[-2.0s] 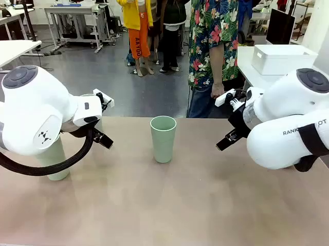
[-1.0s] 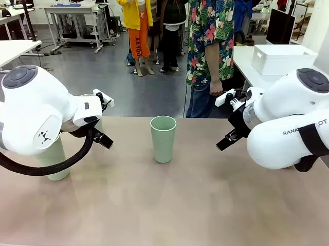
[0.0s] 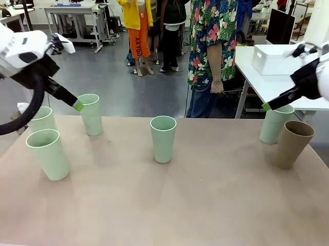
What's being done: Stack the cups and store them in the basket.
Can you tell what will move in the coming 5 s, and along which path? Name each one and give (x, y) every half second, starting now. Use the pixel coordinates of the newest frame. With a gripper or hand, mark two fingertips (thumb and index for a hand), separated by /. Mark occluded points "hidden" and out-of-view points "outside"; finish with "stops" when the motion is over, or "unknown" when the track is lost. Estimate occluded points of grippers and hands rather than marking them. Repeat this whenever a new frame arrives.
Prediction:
hand on the left: (224, 91)/(221, 93) (224, 91)/(221, 93) (224, 91)/(221, 93) (223, 90)/(220, 92) (223, 90)/(220, 92) (223, 90)/(220, 92) (223, 90)/(220, 92) (224, 90)/(221, 92) (222, 90)/(218, 92) (210, 90)/(207, 91) (192, 94)/(189, 95)
robot's left gripper: (82, 109)/(68, 99) (89, 114)/(75, 103) (54, 90)/(45, 78) (5, 101)/(13, 86) outside outside stops
robot's right gripper: (280, 99)/(262, 108) (275, 106)/(257, 115) (301, 77)/(287, 86) outside outside outside stops

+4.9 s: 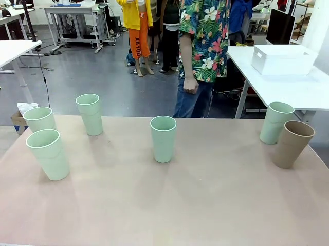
hand on the left: (197, 92)/(193, 93) (174, 101)/(171, 102) (154, 105)/(150, 106) (144, 107)/(140, 108) (142, 109)/(138, 110) (140, 110)/(136, 112) (140, 109)/(136, 110) (144, 108)/(140, 109) (145, 107)/(141, 109) stops
hand on the right: outside outside (197, 98)/(199, 99) (196, 102)/(199, 103) (197, 104)/(199, 105) (197, 103)/(199, 104) (196, 103)/(198, 104) (196, 106)/(199, 107) stops
robot's left gripper: outside outside outside outside outside outside outside outside outside/(8, 92) outside/(4, 95) outside/(12, 105)
robot's right gripper: outside outside outside outside outside outside outside outside outside (324, 112)/outside (320, 124)/(328, 136)

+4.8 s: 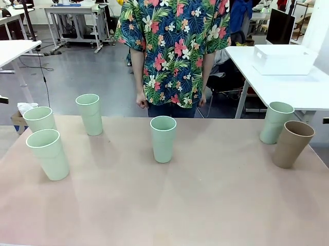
robot's left gripper: outside/(9, 102) (2, 120)/(14, 106) (1, 121)/(13, 107) (11, 128)/(23, 114) (17, 128)/(28, 115) (21, 130)/(33, 117) (25, 132)/(36, 118) (29, 135)/(40, 121) (32, 137)/(43, 124) (34, 138)/(45, 125) (35, 139)/(46, 125)
robot's right gripper: (323, 122)/outside (319, 125)/(326, 137) (318, 125)/(326, 137) (310, 133)/(320, 146) (303, 136)/(313, 149) (297, 138)/(307, 151) (295, 138)/(305, 151) (294, 139)/(304, 152) (291, 139)/(300, 152) stops

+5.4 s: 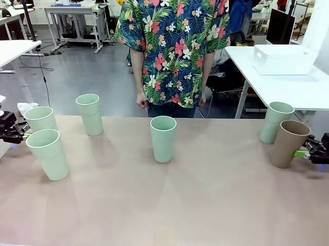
green plastic cup: (44, 129) (46, 128) (48, 128) (49, 129) (51, 129) (52, 129) (52, 129) (52, 129) (48, 120) (36, 104) (36, 93)
brown plastic cup: (288, 143) (288, 144) (287, 144) (287, 144) (287, 145) (287, 145) (286, 146) (286, 146) (290, 137) (299, 122) (293, 110)
robot's left gripper: (38, 138)/(49, 124) (41, 138)/(52, 124) (45, 138)/(56, 125) (48, 138)/(59, 125) (51, 138)/(62, 125) (55, 138)/(64, 127) (58, 136)/(64, 129) (55, 138)/(64, 127) (53, 134)/(63, 122) (42, 115)/(52, 102) (37, 101)/(49, 88)
robot's right gripper: (285, 140)/(294, 152) (281, 140)/(291, 152) (275, 140)/(285, 153) (273, 140)/(283, 153) (274, 140)/(283, 153) (273, 140)/(281, 151) (272, 141)/(279, 150) (273, 140)/(281, 152) (275, 135)/(283, 147) (283, 117)/(291, 129) (279, 103)/(285, 115)

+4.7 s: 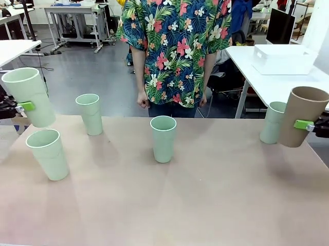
green plastic cup: (31, 97) (40, 90) (52, 96) (62, 101) stops
brown plastic cup: (302, 116) (286, 107) (282, 104) (279, 102) stops
green plastic cup: (90, 114) (90, 114) (90, 114) (90, 114) (90, 114) (90, 114) (90, 114) (90, 114) (90, 114) (90, 114) (66, 47)
green plastic cup: (276, 122) (276, 122) (276, 122) (276, 122) (276, 122) (276, 122) (276, 122) (276, 122) (276, 122) (276, 122) (285, 54)
hand on the left: (149, 107)/(145, 108) (149, 107)/(144, 108) (148, 107)/(144, 108) (148, 108)/(143, 109) (148, 108)/(143, 109) (147, 108)/(143, 109) (136, 106)/(131, 108) (118, 101)/(97, 96) (107, 103)/(79, 89) (102, 109)/(77, 91) (83, 42)/(52, 34)
hand on the right: (199, 106)/(202, 107) (199, 106)/(202, 107) (198, 106)/(201, 107) (198, 106)/(200, 107) (198, 106)/(200, 107) (198, 106)/(200, 107) (208, 106)/(213, 109) (239, 104)/(257, 104) (259, 106)/(285, 102) (264, 110)/(290, 104) (269, 45)/(302, 39)
robot's left gripper: (36, 108)/(48, 95) (47, 100)/(57, 86) (68, 109)/(76, 94) (69, 112)/(78, 97) stops
robot's right gripper: (285, 112)/(293, 124) (271, 102)/(276, 113) (264, 101)/(269, 110) (263, 98)/(269, 106) stops

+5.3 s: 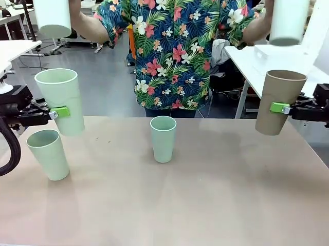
green plastic cup: (51, 6) (46, 30) (50, 61) (56, 80) stops
green plastic cup: (290, 13) (294, 40) (289, 71) (286, 82) stops
green plastic cup: (49, 154) (49, 154) (49, 154) (49, 154) (49, 154) (49, 154) (63, 102) (76, 50) (69, 23) (48, 11) (46, 26)
green plastic cup: (163, 139) (163, 139) (163, 139) (163, 139) (163, 139) (163, 139) (200, 83) (238, 27) (269, 11) (295, 20) (301, 31)
hand on the left: (72, 3)/(37, 0) (67, 13)/(21, 10) (72, 53)/(21, 22) (78, 71)/(28, 46) (76, 100)/(61, 102) (56, 135)/(24, 143) (72, 86)/(36, 87) (88, 37)/(48, 30) (85, 13)/(43, 5) (69, 6)/(26, 1) (68, 7)/(20, 5)
hand on the right: (271, 6)/(309, 0) (275, 23)/(322, 15) (271, 59)/(320, 45) (268, 68)/(317, 59) (200, 82)/(217, 98) (166, 123)/(174, 145) (197, 73)/(216, 85) (228, 23)/(258, 24) (253, 6)/(292, 3) (273, 12)/(320, 7) (277, 23)/(326, 22)

